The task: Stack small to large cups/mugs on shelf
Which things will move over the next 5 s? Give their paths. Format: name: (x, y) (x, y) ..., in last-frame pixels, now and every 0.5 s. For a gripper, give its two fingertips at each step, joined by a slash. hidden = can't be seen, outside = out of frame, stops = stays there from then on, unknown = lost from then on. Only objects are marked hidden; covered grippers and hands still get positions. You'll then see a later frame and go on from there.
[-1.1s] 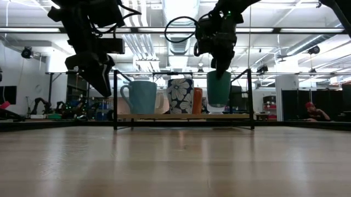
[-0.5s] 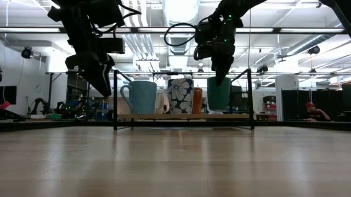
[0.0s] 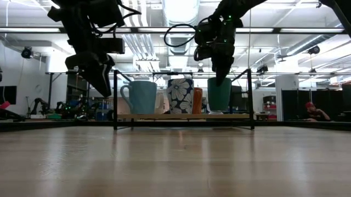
robot's left gripper: (109, 96)/(107, 97) (109, 96)/(107, 97) (107, 97)/(105, 97) (114, 70)/(114, 72) outside (75, 1)/outside (55, 28)/(46, 21) (32, 54)/(18, 49) (32, 43)/(19, 35) (43, 48)/(31, 42) outside
robot's right gripper: (217, 87)/(217, 87) (218, 86)/(218, 88) (215, 78)/(215, 81) (205, 39)/(205, 44) outside outside (290, 17)/(290, 17) (296, 68)/(295, 68) (285, 90)/(285, 90) (279, 87)/(279, 87) (275, 28)/(275, 28)

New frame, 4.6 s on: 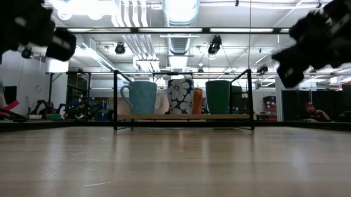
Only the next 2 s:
robot's left gripper: (50, 24)/(37, 17) outside (55, 15)/(45, 8) (45, 2)/outside outside
robot's right gripper: (272, 65)/(272, 65) (274, 29)/(274, 29) (267, 36)/(267, 36) (271, 27)/(271, 27) (274, 30)/(274, 30)

